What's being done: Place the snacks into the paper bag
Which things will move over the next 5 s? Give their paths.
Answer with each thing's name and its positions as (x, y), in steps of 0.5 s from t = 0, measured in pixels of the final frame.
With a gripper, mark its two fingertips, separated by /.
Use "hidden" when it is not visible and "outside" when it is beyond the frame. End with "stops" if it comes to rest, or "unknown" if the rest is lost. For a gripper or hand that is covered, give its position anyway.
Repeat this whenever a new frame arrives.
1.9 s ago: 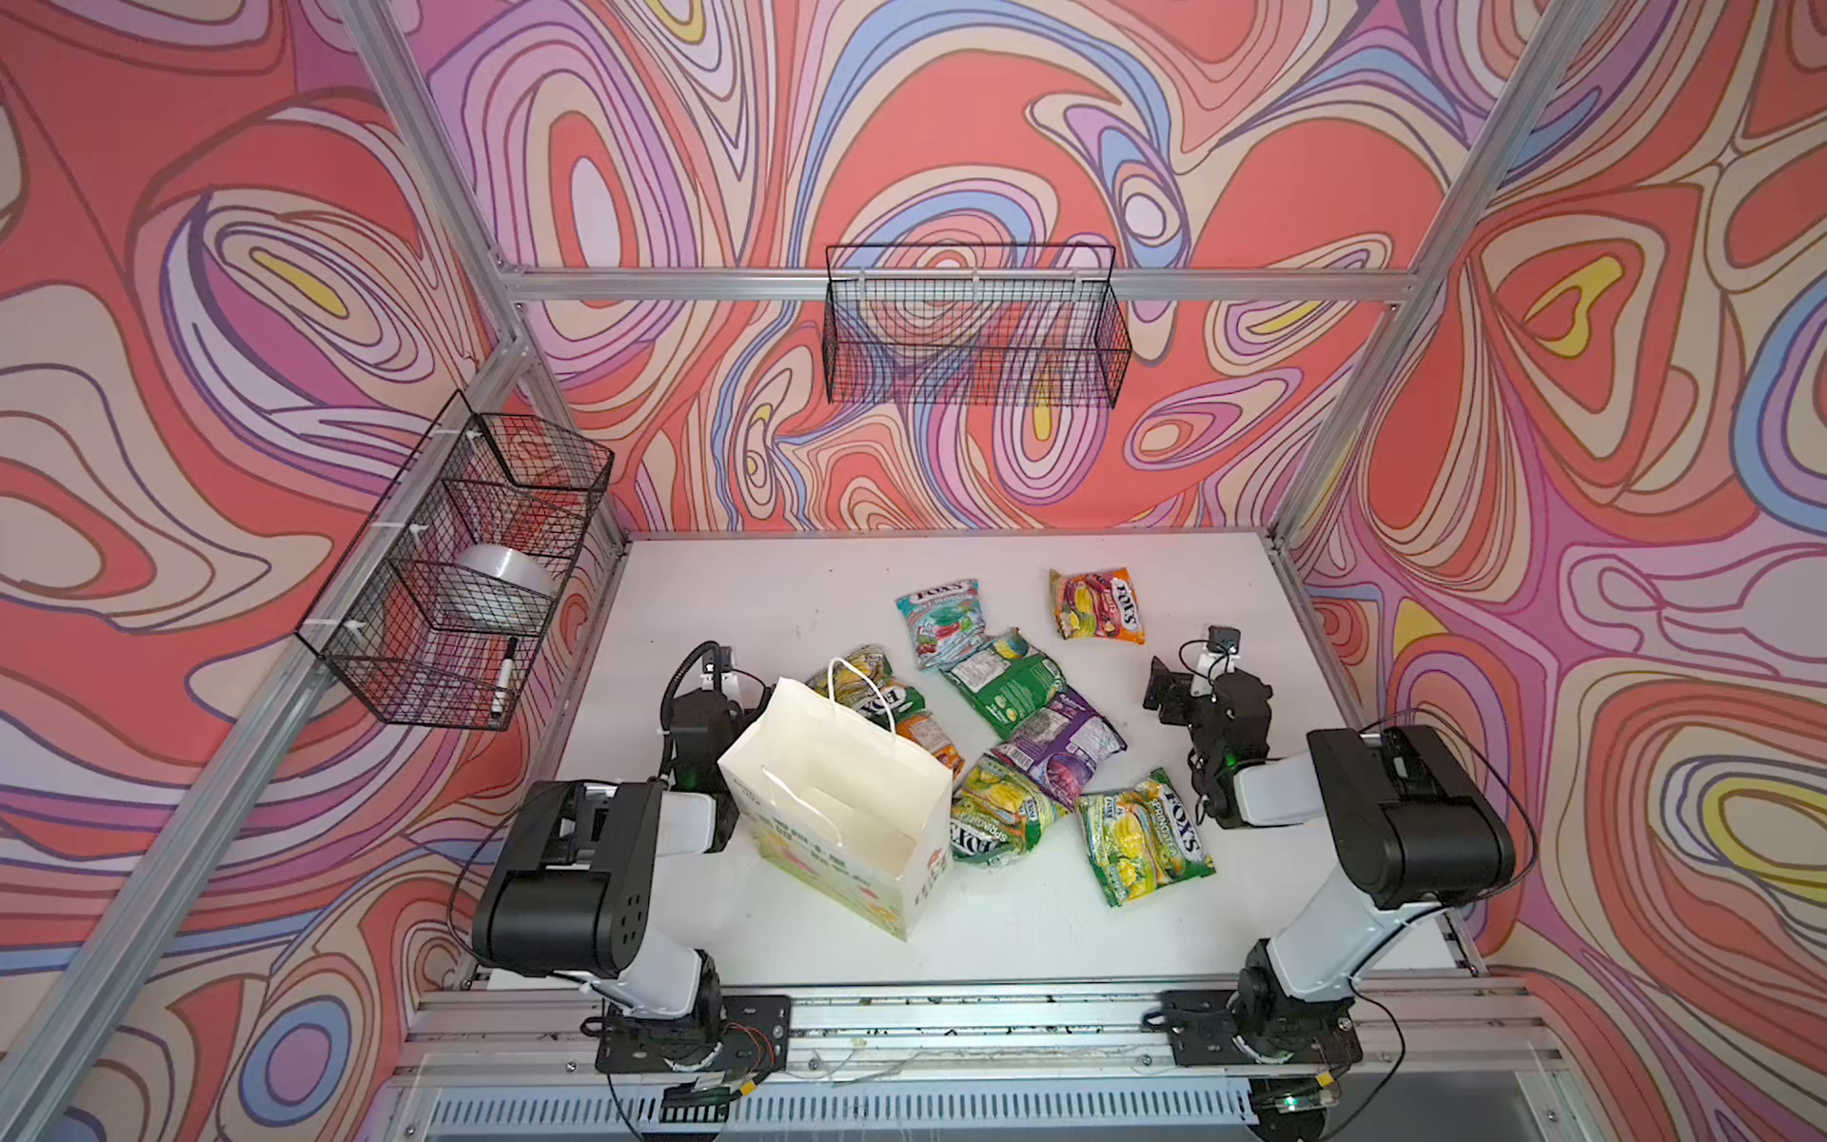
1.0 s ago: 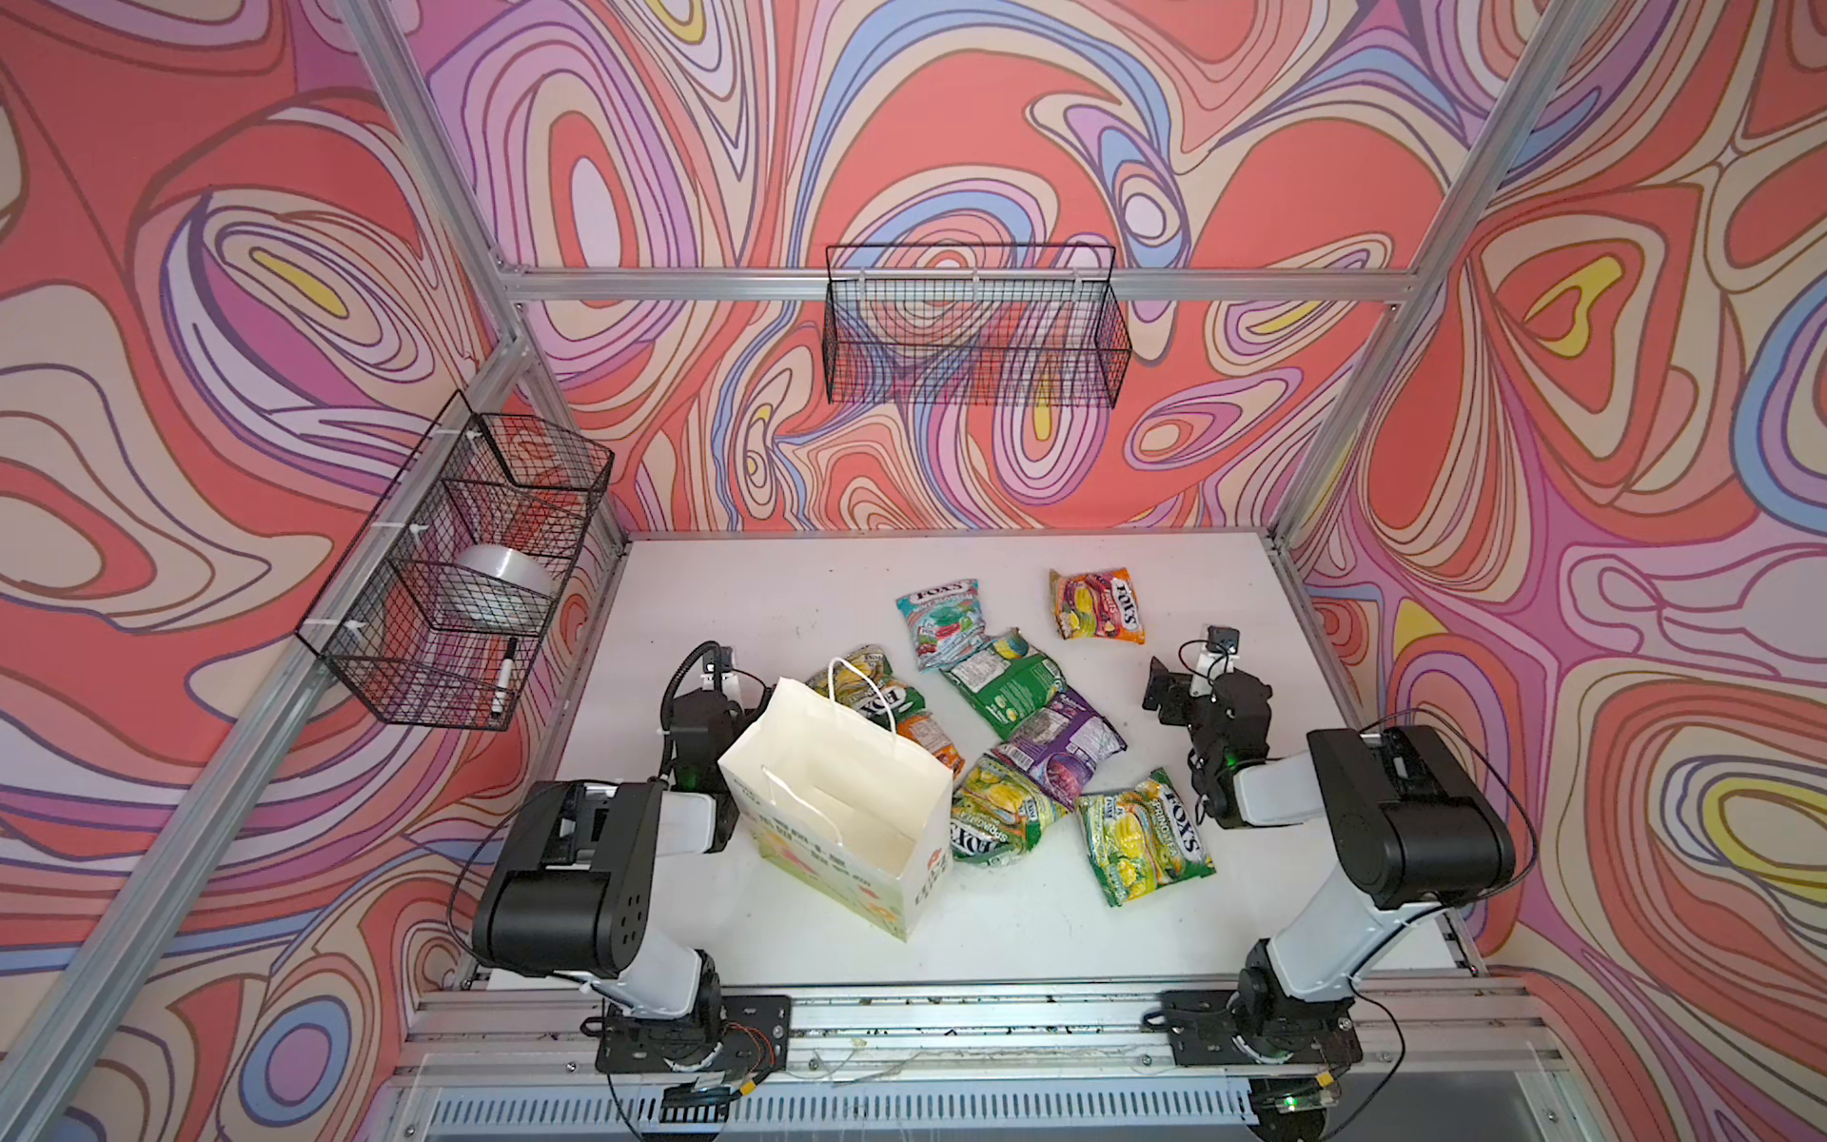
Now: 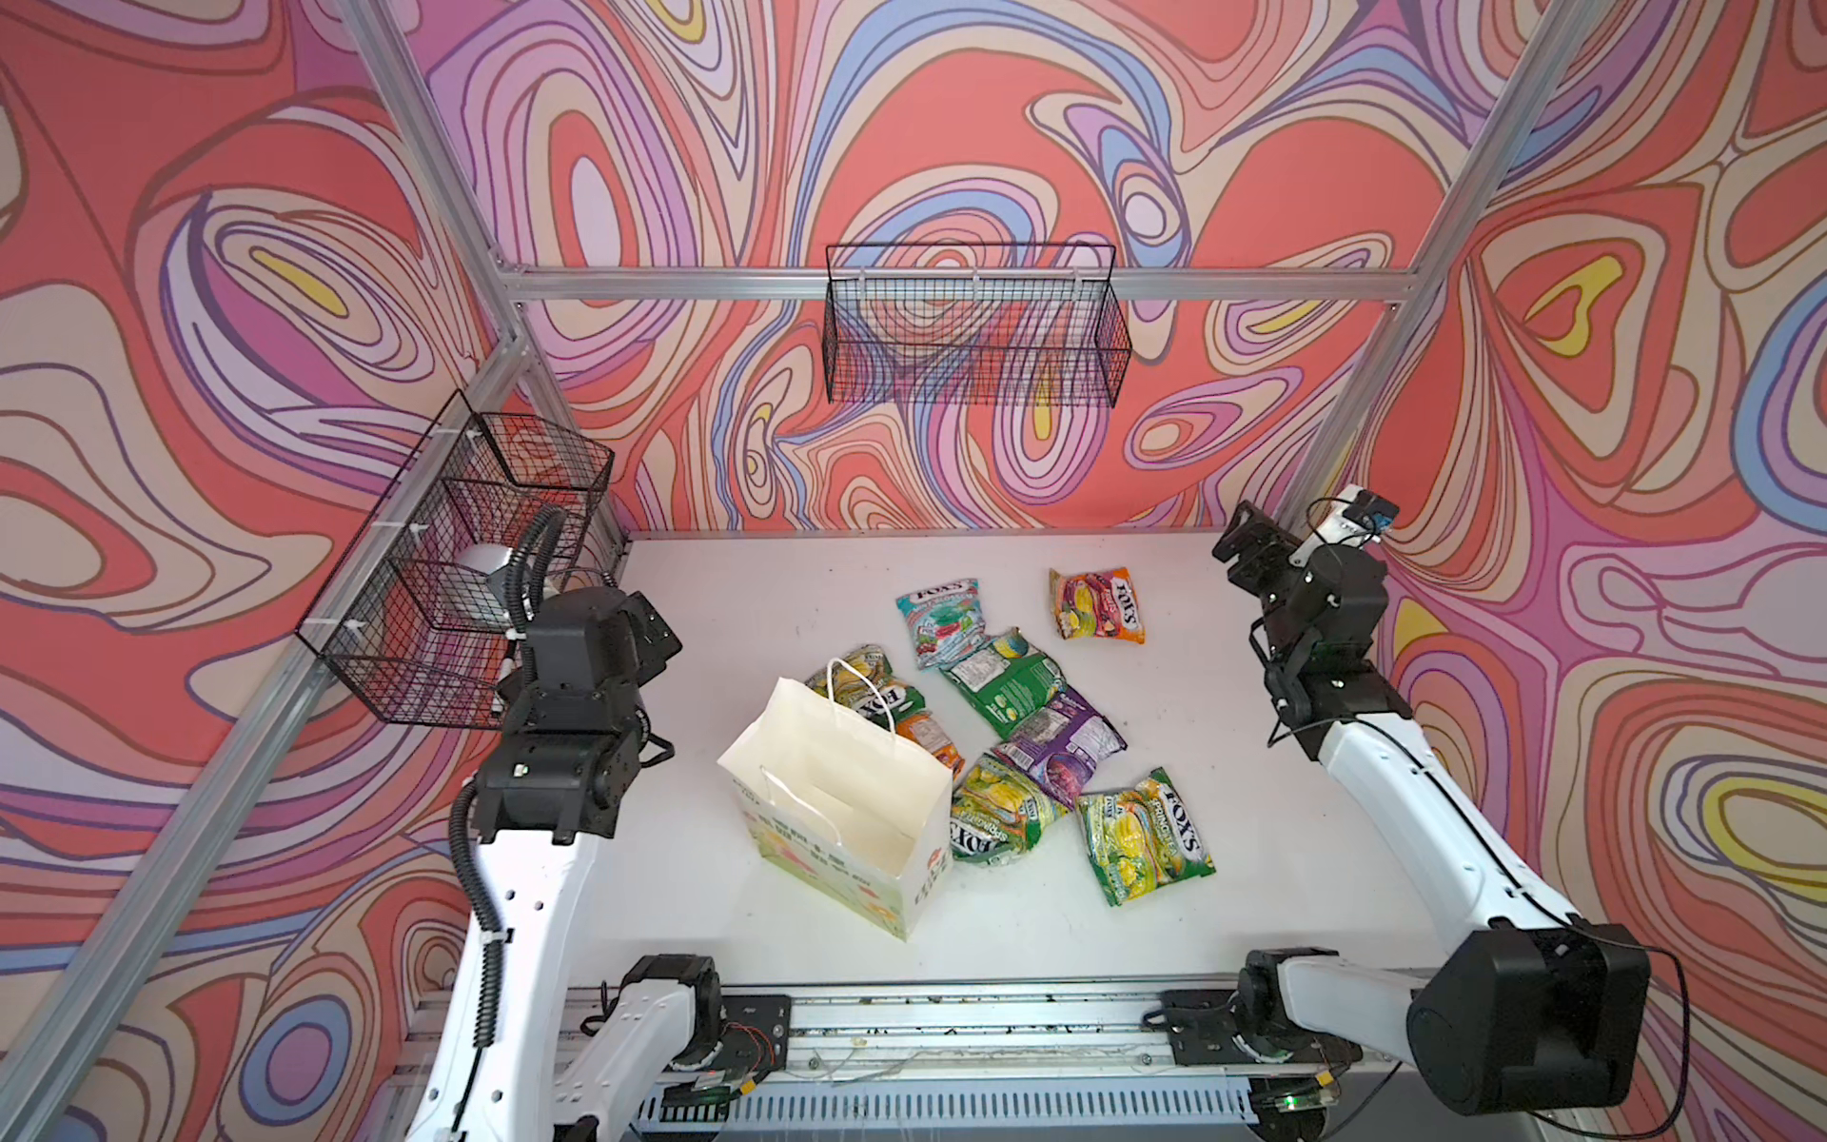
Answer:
white paper bag: (839, 805) (839, 805) (839, 805) (821, 805) (749, 769) (741, 733) (736, 724) stops
robot's left gripper: (547, 661)/(630, 607) (702, 726)/(789, 719) (704, 729)/(758, 734) (749, 712)/(751, 712) (646, 697)/(646, 697) (627, 649)/(627, 649) (632, 766)/(655, 718) (580, 721)/(671, 674) (616, 677)/(698, 673) (648, 682)/(690, 680) (672, 692)/(672, 692)
robot's right gripper: (1243, 506)/(1305, 542) (1204, 539)/(1252, 581) (1206, 543)/(1252, 586) (1207, 548)/(1253, 591) (1208, 536)/(1252, 580) (1186, 550)/(1232, 594) (1172, 556)/(1219, 598) (1164, 548)/(1212, 588) (1148, 548)/(1197, 587) (1138, 559)/(1189, 595) (1135, 595)/(1192, 630)

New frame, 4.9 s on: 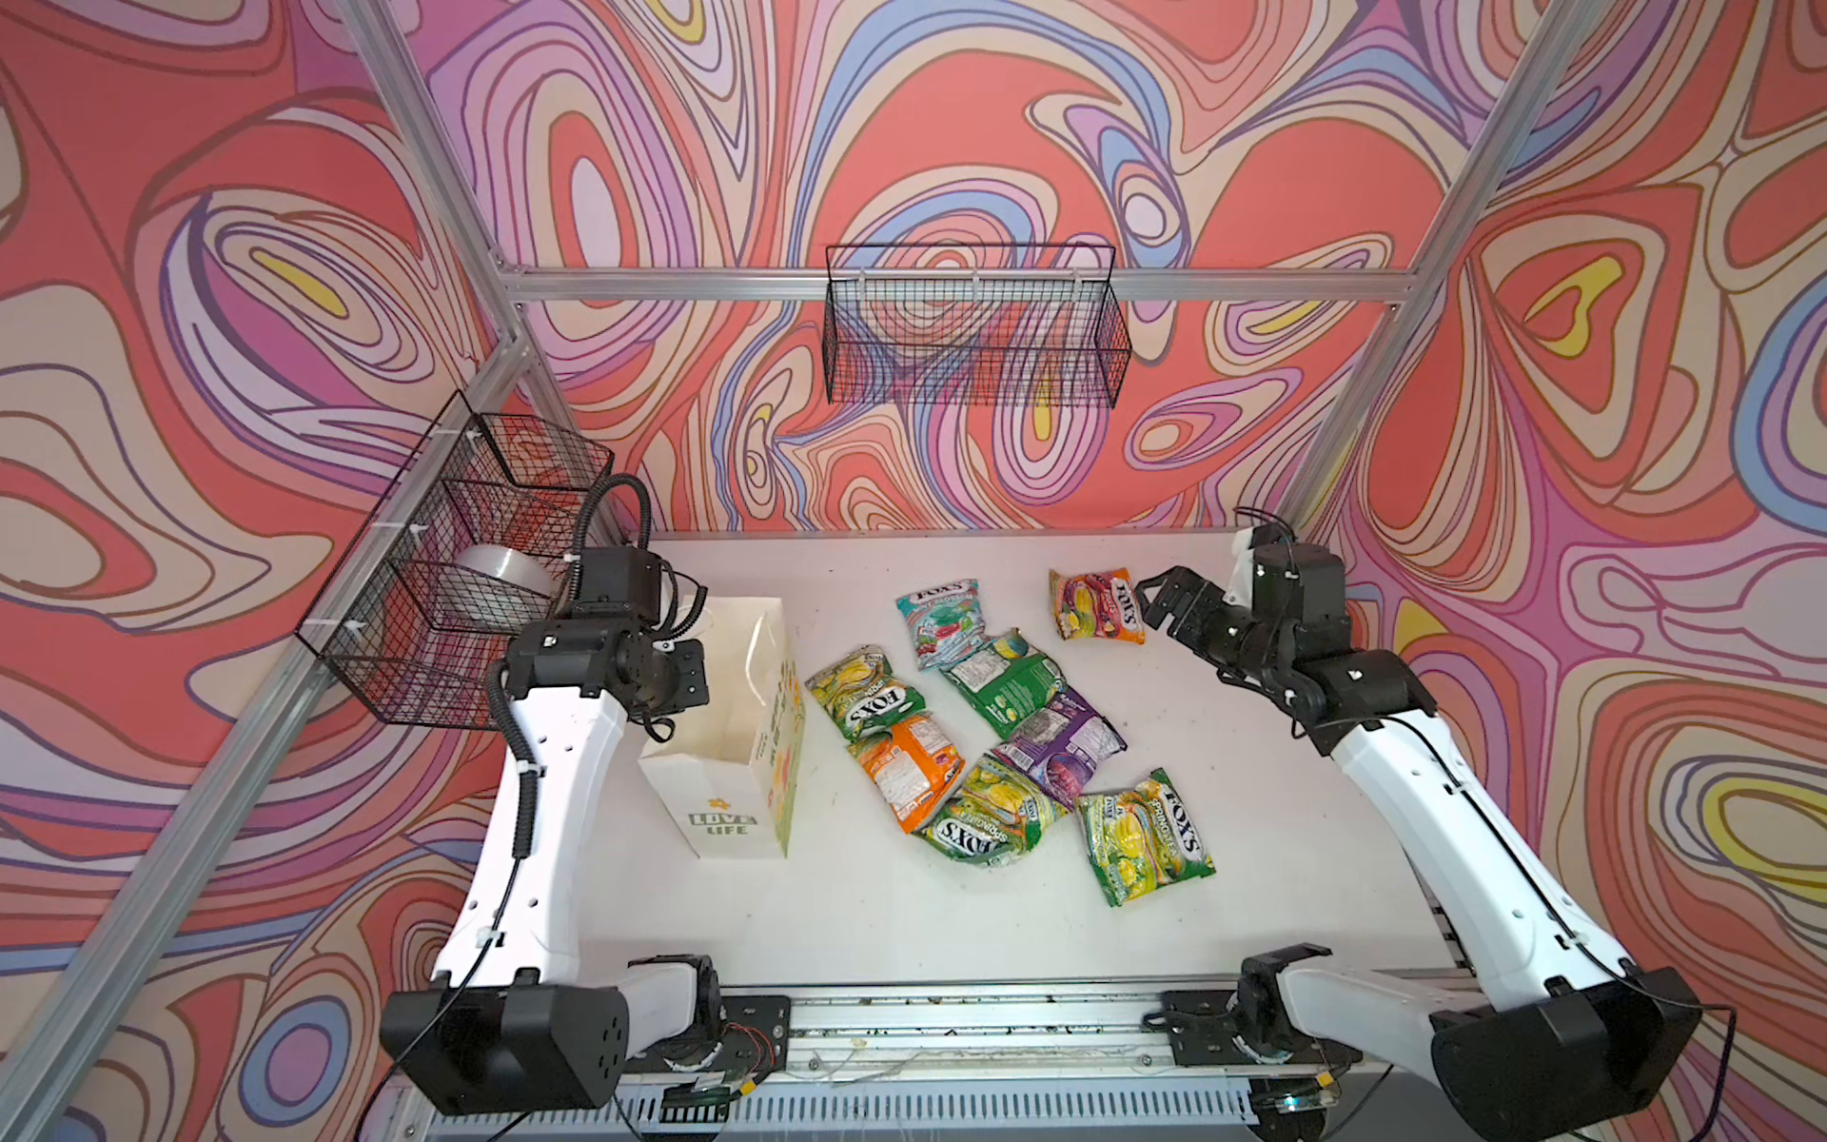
white paper bag: (725, 728) (742, 711) (753, 700) (761, 694) (765, 694) (768, 693) (769, 692) (770, 691) (774, 689) (779, 691) (783, 704)
yellow-green snack packet: (1145, 837) (1145, 837) (1145, 837) (1144, 837) (1143, 839) (1142, 827) (1142, 797) (1142, 766) (1110, 695) (1023, 600) (908, 561)
robot's left gripper: (676, 689)/(676, 689) (680, 683)/(680, 683) (705, 688)/(705, 687) (708, 695)/(708, 695) (716, 693)/(716, 693) (716, 694)/(716, 694) (715, 694)/(715, 694) (718, 691)/(718, 691) (723, 689)/(723, 689) stops
robot's right gripper: (1138, 588)/(1193, 623) (1149, 668)/(1211, 709) (1157, 776)/(1220, 824) (1141, 782)/(1202, 829) (1136, 785)/(1193, 828) (1144, 800)/(1174, 823) (1157, 785)/(1160, 787) (1166, 746)/(1167, 747) (1145, 658)/(1147, 659) (1056, 555)/(1057, 556) (908, 470)/(910, 470)

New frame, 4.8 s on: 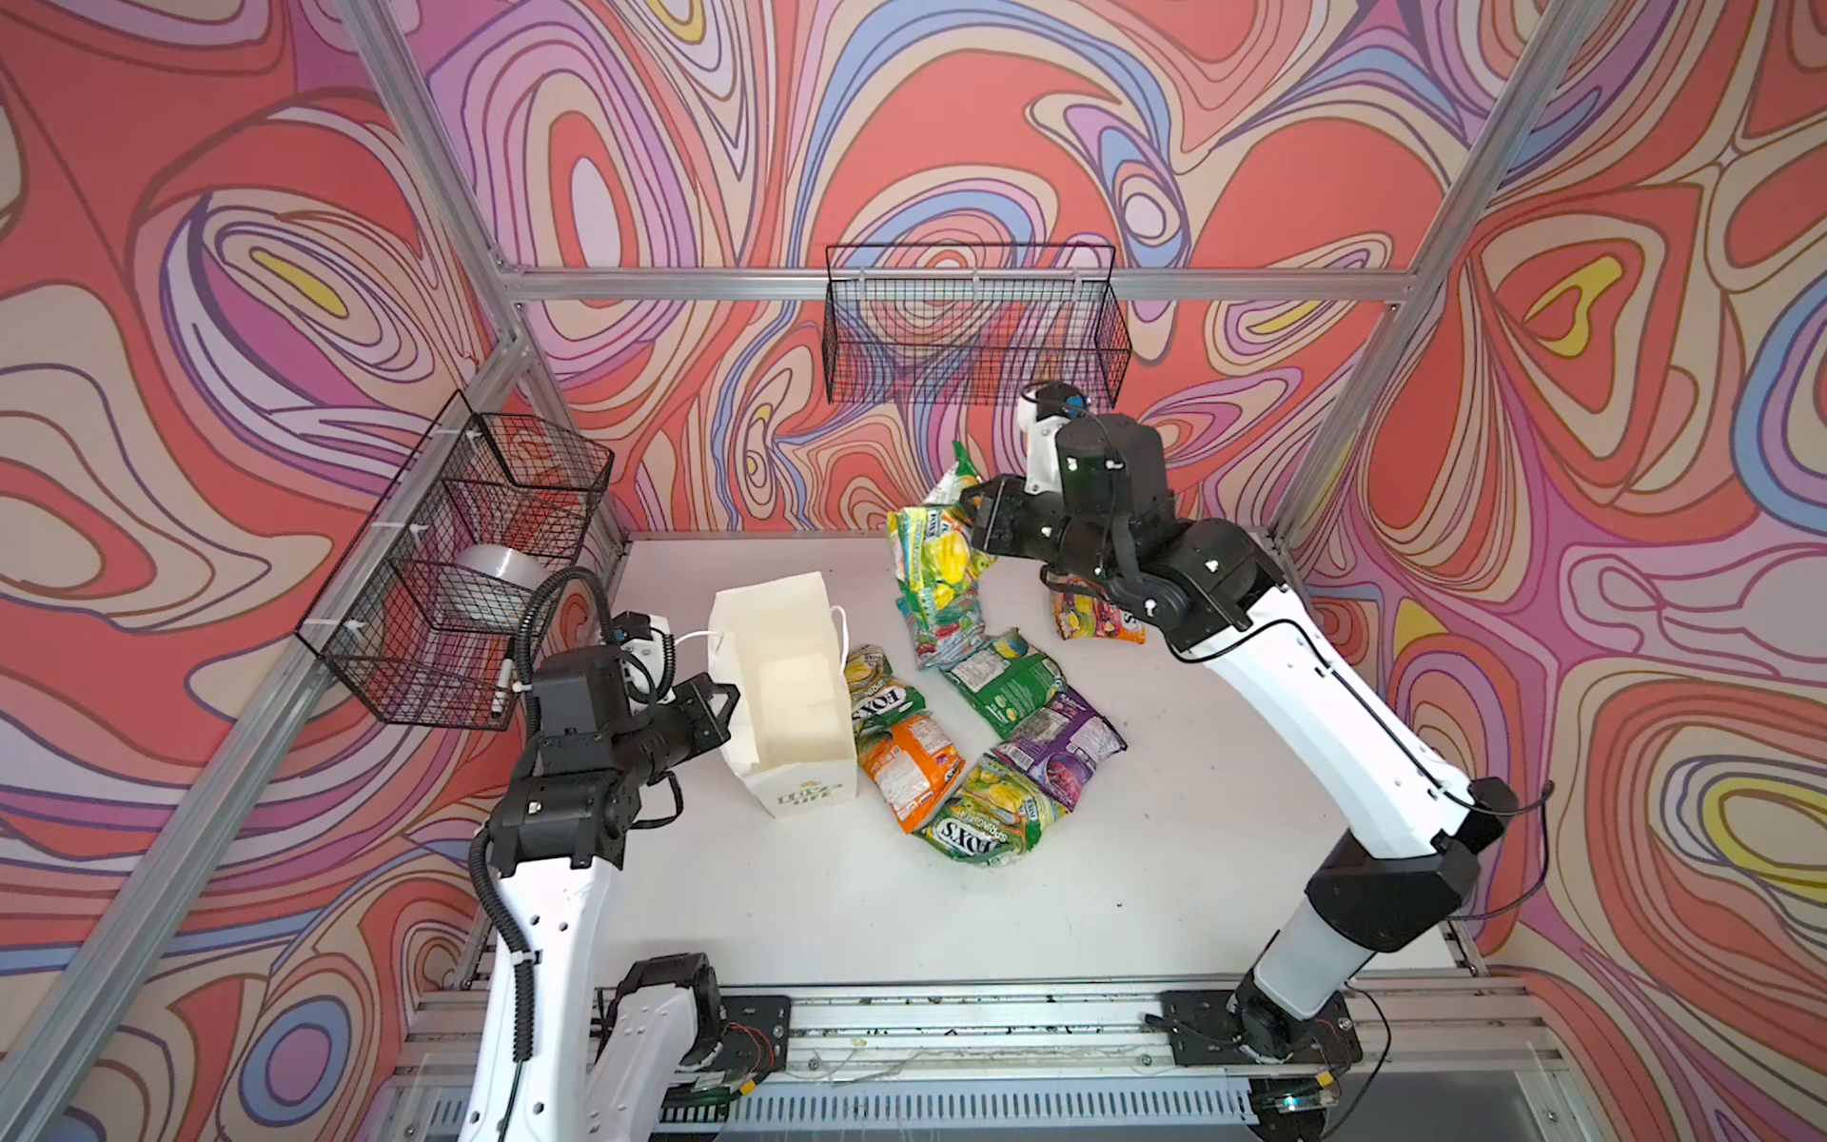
white paper bag: (782, 697) (783, 716) (785, 735) stops
yellow-green snack packet: (939, 545) (861, 585) (782, 624) (762, 667) (781, 693) (794, 726) (799, 771) stops
robot's left gripper: (733, 693)/(734, 693) (733, 694)/(733, 694) (738, 699)/(738, 699) (734, 712)/(734, 712) (733, 720)/(733, 720) (737, 722)/(737, 722) (727, 723)/(727, 723) stops
robot's right gripper: (966, 496)/(968, 496) (827, 486)/(829, 486) (762, 541)/(764, 541) (766, 619)/(768, 619) (786, 626)/(787, 625) (777, 644)/(801, 631) (846, 579)/(922, 545) (1066, 591)/(1137, 605) (1096, 687)/(1145, 727) (1078, 711)/(1119, 755) (1074, 711)/(1104, 745)

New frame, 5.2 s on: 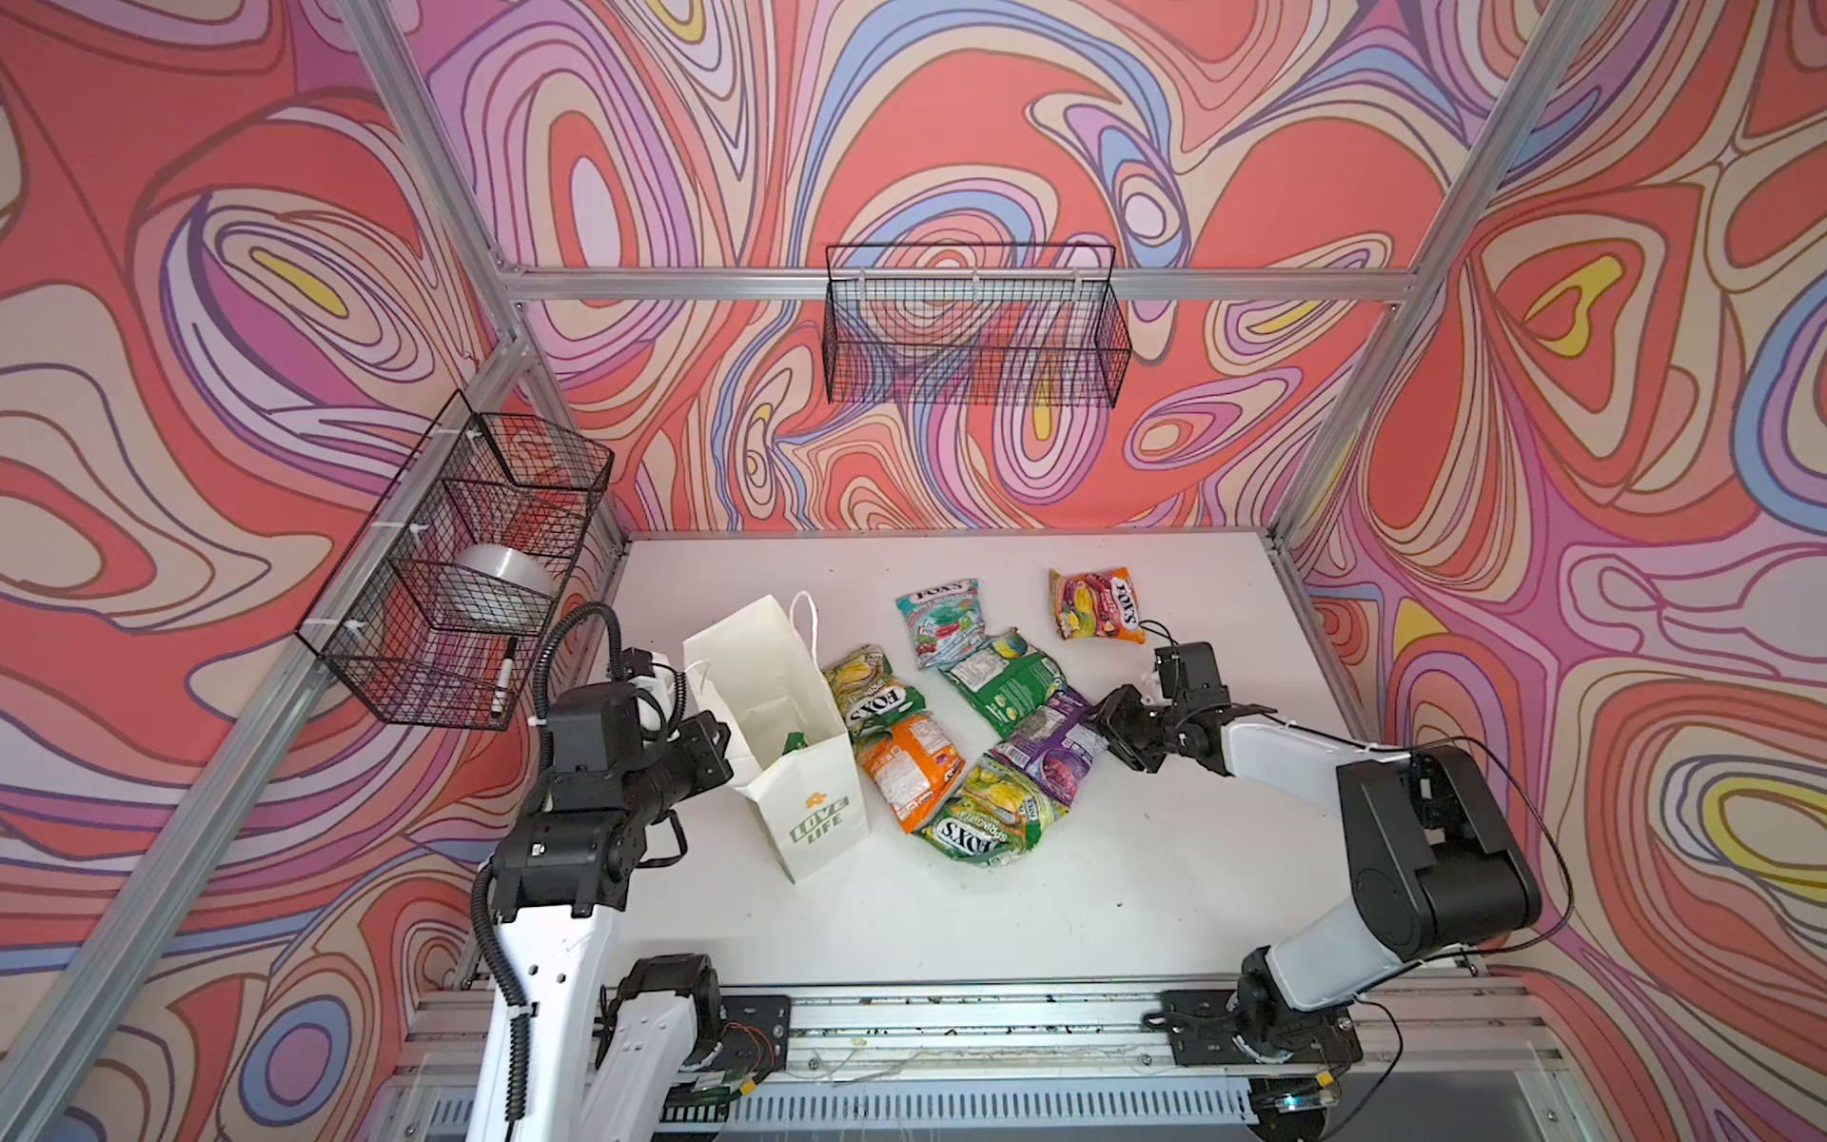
purple snack packet: (1051, 745) (1056, 738) (1086, 700) (1085, 641) (984, 590) (883, 568) (802, 554) (788, 590) (774, 629) (771, 665) (781, 725)
robot's right gripper: (1080, 719)/(1097, 738) (1088, 727)/(1088, 727) (1103, 672)/(1103, 672) (1110, 623)/(1110, 623) (1006, 559)/(1006, 559) (886, 537)/(886, 537) (820, 534)/(820, 534) (795, 562)/(795, 562) (772, 617)/(772, 617) (765, 638)/(765, 638) (747, 642)/(776, 637)

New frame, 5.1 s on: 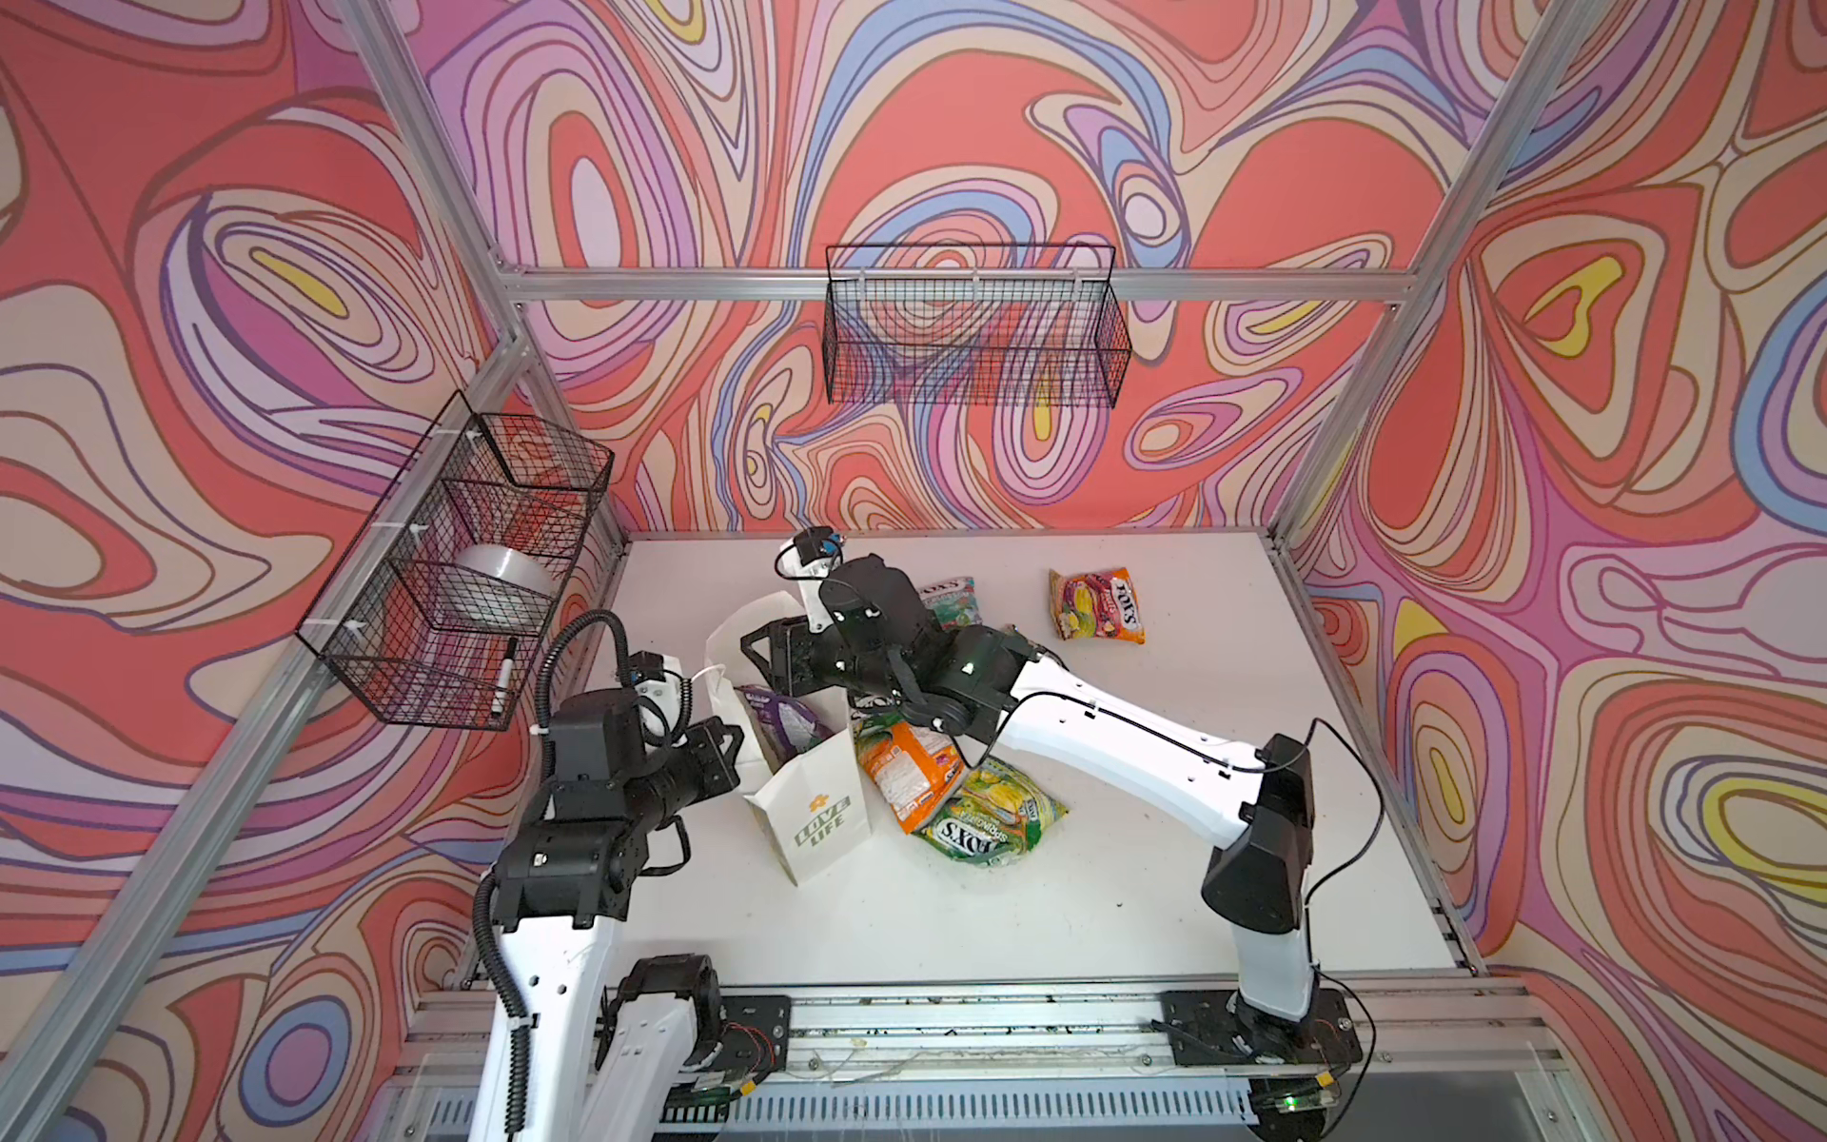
robot's left gripper: (739, 734)/(739, 734) (738, 734)/(738, 734) (689, 712)/(729, 695) (696, 671)/(696, 670) (687, 641)/(688, 641) (679, 648)/(680, 648) stops
robot's right gripper: (743, 642)/(776, 635) (759, 596)/(840, 567) (801, 625)/(877, 593) (838, 636)/(838, 636) (827, 642)/(844, 635) (862, 594)/(940, 568) (1075, 556)/(1139, 579) (1118, 587)/(1165, 620) (1104, 579)/(1152, 608) (1098, 602)/(1145, 628) (1106, 613)/(1127, 625)

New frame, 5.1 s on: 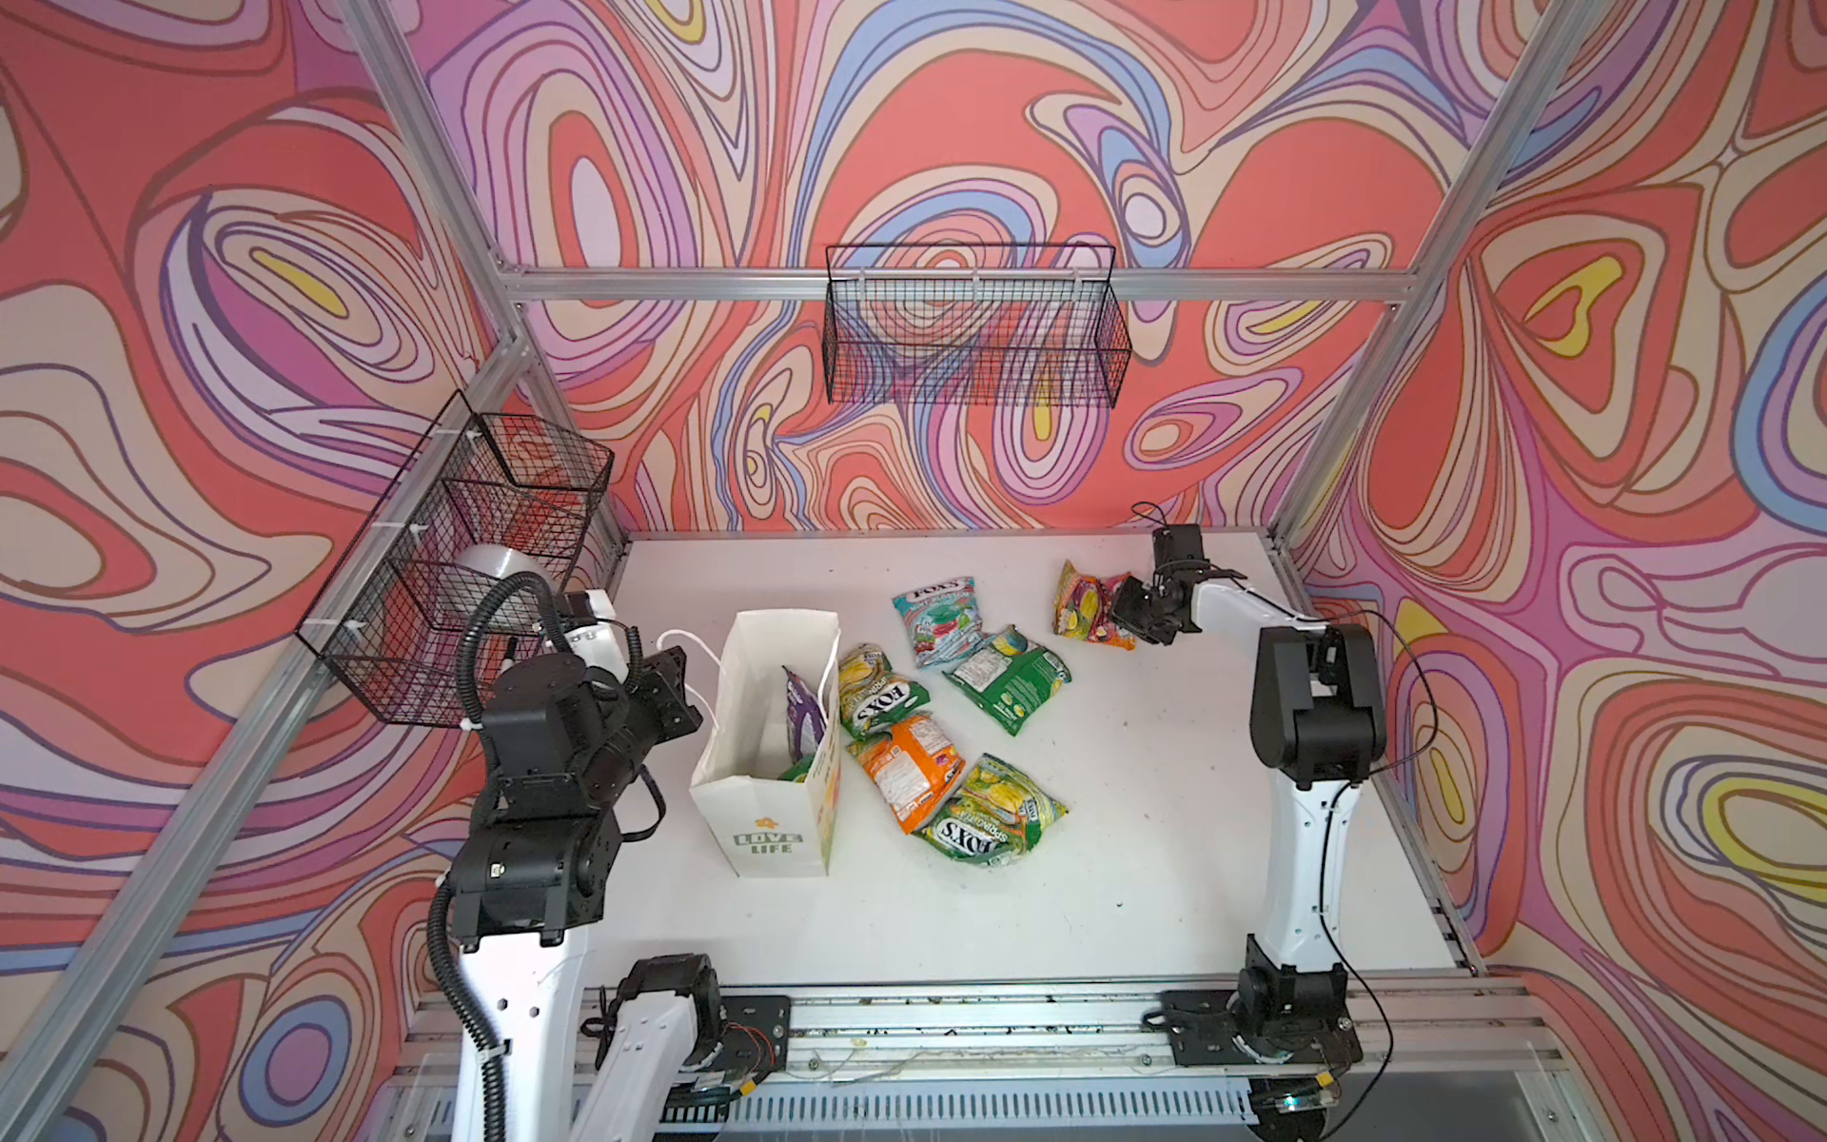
pink, yellow and orange snack packet: (1096, 605) (1101, 616) (1112, 627) (1112, 606) (1079, 589) (975, 548) (812, 560) (775, 615) (780, 665) (791, 708) (794, 717)
robot's right gripper: (1108, 615)/(1124, 624) (1119, 628)/(1121, 629) (1128, 636)/(1129, 637) (1137, 610)/(1138, 611) (1102, 598)/(1103, 598) (1024, 544)/(1025, 545) (862, 544)/(863, 544) (813, 608)/(814, 608) (819, 655)/(820, 655) (812, 657)/(833, 648) (792, 647)/(848, 621)

